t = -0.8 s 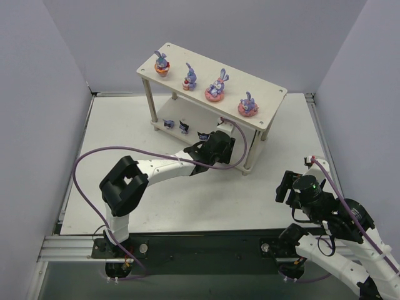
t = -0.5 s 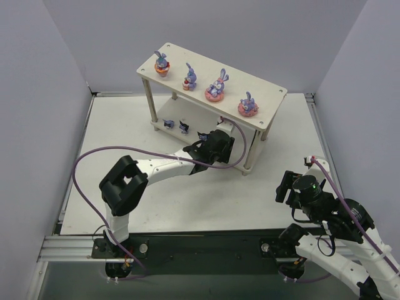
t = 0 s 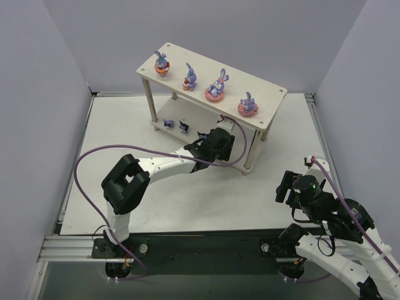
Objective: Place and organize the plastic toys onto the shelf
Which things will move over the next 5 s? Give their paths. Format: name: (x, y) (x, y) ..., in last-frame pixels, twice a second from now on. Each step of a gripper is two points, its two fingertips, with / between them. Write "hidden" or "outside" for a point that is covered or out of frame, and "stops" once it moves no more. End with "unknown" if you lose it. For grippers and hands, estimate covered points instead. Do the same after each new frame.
robot's left gripper: (219, 147)/(229, 151) (217, 147)/(230, 153) (216, 147)/(231, 153) (208, 152)/(224, 157) (214, 151)/(214, 151) (220, 158)/(220, 158) (222, 158)/(222, 158) (223, 155)/(223, 155) (223, 154)/(223, 154) (221, 152)/(221, 152) (219, 151)/(219, 151)

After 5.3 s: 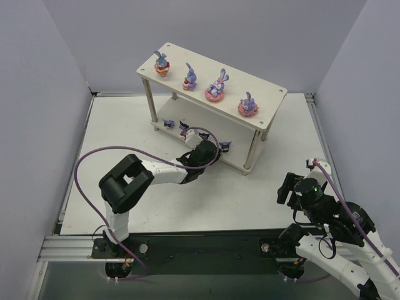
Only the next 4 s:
robot's left gripper: (219, 149)/(219, 149) (219, 150)/(219, 150) (223, 153)/(223, 153) (223, 153)/(223, 153) (221, 149)/(221, 149) (219, 152)/(219, 152) (190, 154)/(207, 149) (150, 154)/(172, 150) (140, 152)/(163, 150)
robot's right gripper: (279, 190)/(299, 194) (279, 190)/(299, 194) (279, 191)/(299, 195) (279, 191)/(298, 195) (279, 191)/(299, 195) (279, 191)/(299, 195) (278, 188)/(300, 193) (285, 175)/(308, 181) (284, 173)/(307, 179)

